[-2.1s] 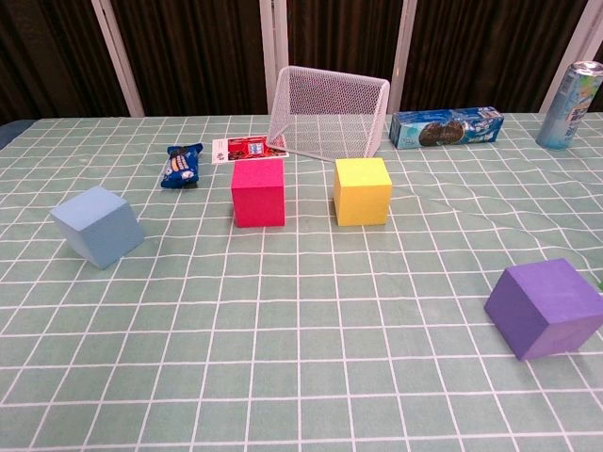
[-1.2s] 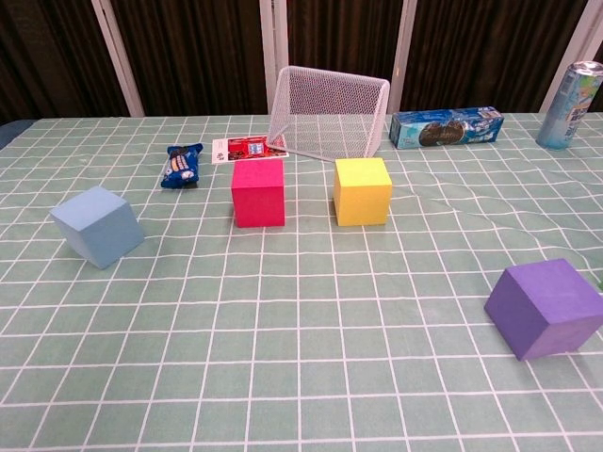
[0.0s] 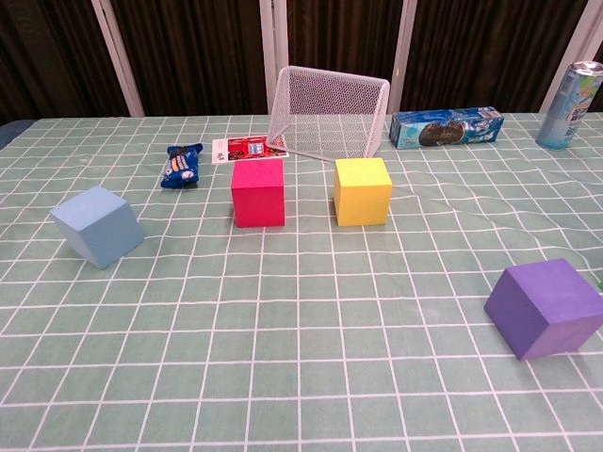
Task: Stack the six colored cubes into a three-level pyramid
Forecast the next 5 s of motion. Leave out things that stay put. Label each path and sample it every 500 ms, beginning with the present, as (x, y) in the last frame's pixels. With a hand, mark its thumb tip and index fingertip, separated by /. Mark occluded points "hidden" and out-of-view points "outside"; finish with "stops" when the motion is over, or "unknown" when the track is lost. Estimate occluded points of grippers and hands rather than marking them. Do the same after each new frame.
red cube: (258, 193) (258, 193) (258, 193) (258, 193) (259, 195) (260, 197) (274, 191) (290, 190) (301, 195) (305, 194) (313, 194)
left robot hand: outside (121, 153)/(154, 58) (192, 175)/(224, 98) (225, 186)/(255, 114) (240, 193)/(269, 125) (250, 203)/(278, 136) (266, 199)/(291, 130) (283, 199)/(308, 130) (295, 204)/(318, 136) (300, 204)/(323, 135) (308, 204)/(330, 134)

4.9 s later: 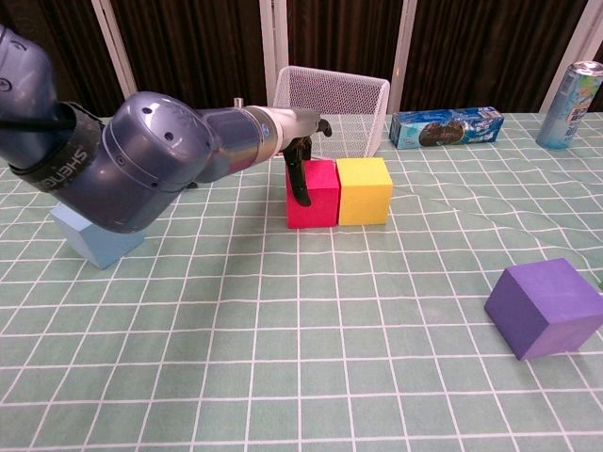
red cube: (312, 194) (316, 194) (317, 194) (317, 194) (317, 194) (317, 194) (317, 194) (318, 194) (323, 193) stops
left robot hand: (307, 203)/(329, 134) (312, 204)/(333, 134) (312, 209)/(334, 142) (303, 206)/(327, 139) (282, 203)/(311, 137) (263, 199)/(293, 134) (269, 196)/(296, 132) (289, 198)/(315, 137) (295, 198)/(320, 138) stops

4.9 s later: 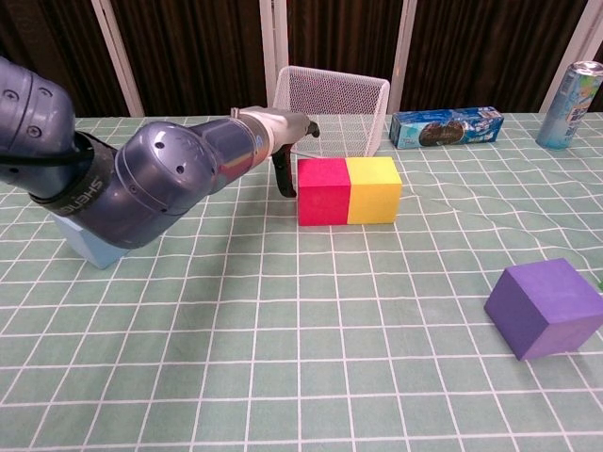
purple cube: (546, 309) (546, 309) (546, 309) (546, 309) (546, 309) (546, 309) (546, 309) (546, 309) (546, 309) (548, 312) (533, 291)
left robot hand: (293, 195)/(317, 135) (295, 194)/(318, 134) (296, 191)/(318, 131) (283, 187)/(305, 125) (226, 152)/(249, 68) (58, 156)/(82, 32) outside outside outside outside outside
right robot hand: outside outside outside outside outside outside (601, 278)/(568, 171) (577, 319)/(512, 213) (567, 342)/(487, 241) (564, 341)/(489, 244) (540, 312)/(476, 220)

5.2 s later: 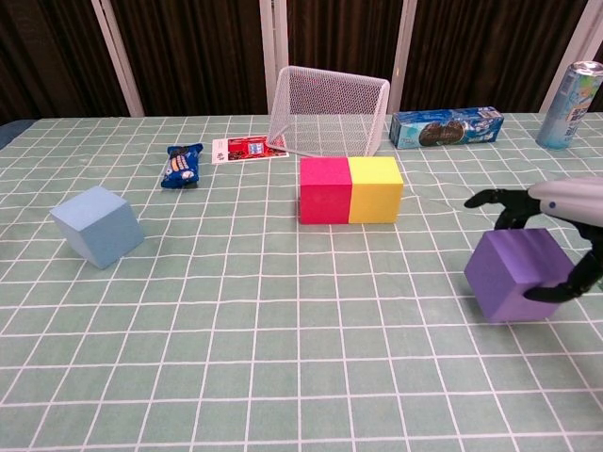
purple cube: (521, 275) (478, 209) (457, 193) (442, 179) (437, 178) (428, 180) (422, 184) (419, 188) stops
right robot hand: (528, 295)/(467, 204) (480, 221)/(435, 149) (453, 199)/(421, 140) (436, 184)/(409, 129) (431, 182)/(402, 128) (423, 185)/(393, 132) (417, 189)/(387, 137) (413, 193)/(384, 140) (412, 194)/(383, 142) (412, 193)/(383, 140) (413, 198)/(382, 145)

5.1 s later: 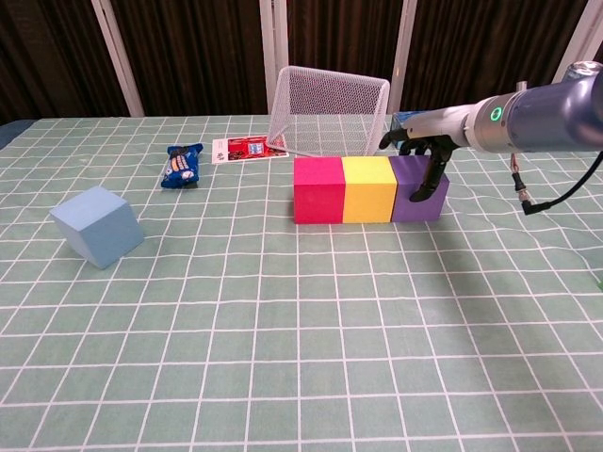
right robot hand: (413, 199)/(382, 146) (414, 199)/(383, 147) (427, 199)/(393, 144) (471, 206)/(435, 147) (523, 216)/(486, 152) (517, 243)/(477, 179) (498, 250)/(460, 188) (487, 250)/(449, 188) (481, 249)/(446, 187) (480, 246)/(444, 184) (500, 222)/(461, 155)

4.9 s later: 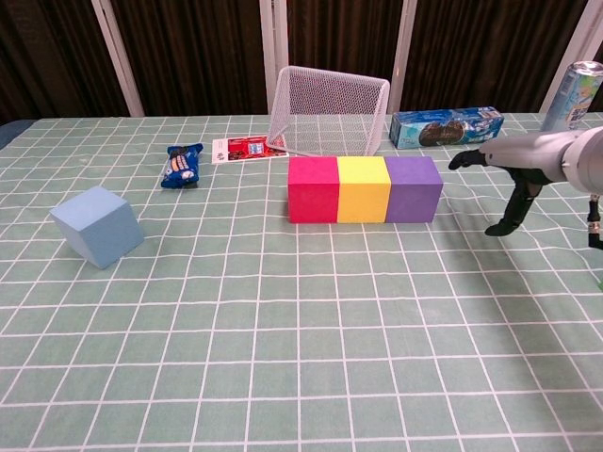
green cube: (601, 284) (601, 284) (601, 284) (601, 284) (601, 284) (601, 285) (585, 261) (555, 214) (505, 194) (504, 195) (514, 196)
right robot hand: (488, 232)/(451, 167) (533, 196)/(487, 123) (599, 211)/(569, 134) outside outside outside outside (555, 219)/(523, 162) (505, 209)/(483, 156) (502, 208)/(481, 156) (511, 209)/(487, 155)

